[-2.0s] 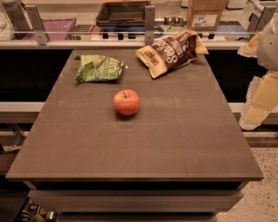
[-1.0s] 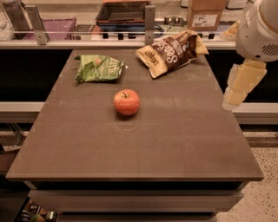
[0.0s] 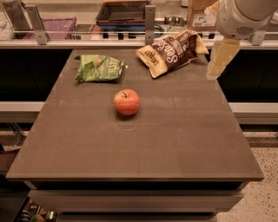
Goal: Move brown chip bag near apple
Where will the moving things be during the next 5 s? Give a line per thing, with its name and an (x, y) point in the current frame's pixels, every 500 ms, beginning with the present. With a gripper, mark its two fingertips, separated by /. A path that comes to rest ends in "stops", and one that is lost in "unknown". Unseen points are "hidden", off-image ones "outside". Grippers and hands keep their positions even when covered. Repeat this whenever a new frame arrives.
robot gripper: (211, 77)/(205, 11) (202, 69)/(198, 10) (188, 65)/(185, 14) (185, 67)/(181, 18) (182, 69)/(177, 23) (181, 71)/(177, 28) (184, 70)/(179, 29) (182, 67)/(179, 30) (179, 68)/(177, 33) (177, 68)/(174, 38) (175, 65)/(174, 43)

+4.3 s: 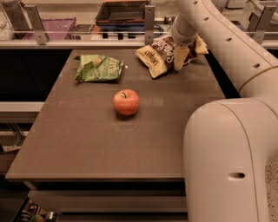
brown chip bag: (171, 53) (170, 53) (170, 52) (169, 52) (170, 51) (171, 50) (178, 48) (185, 45) (188, 45) (192, 48) (196, 51)
robot gripper: (177, 69)/(175, 36) (176, 66)/(174, 41) (174, 63)/(173, 47) (173, 60)/(173, 51) (174, 59)/(174, 51) (174, 58)/(174, 50) (180, 56)/(179, 49) (185, 55)/(184, 47) (187, 55)/(186, 47) (190, 58)/(189, 50) (194, 61)/(193, 53)

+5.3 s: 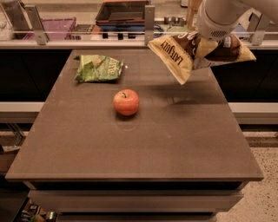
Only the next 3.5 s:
brown chip bag: (199, 53) (194, 63) (190, 74) (188, 84) (189, 91) (190, 97) stops
robot gripper: (196, 63)/(195, 55) (191, 73)/(190, 64) (186, 83)/(185, 74) (182, 92)/(181, 83) (182, 100)/(181, 91) (182, 107)/(182, 98) (182, 108)/(182, 99) (182, 109)/(181, 96)

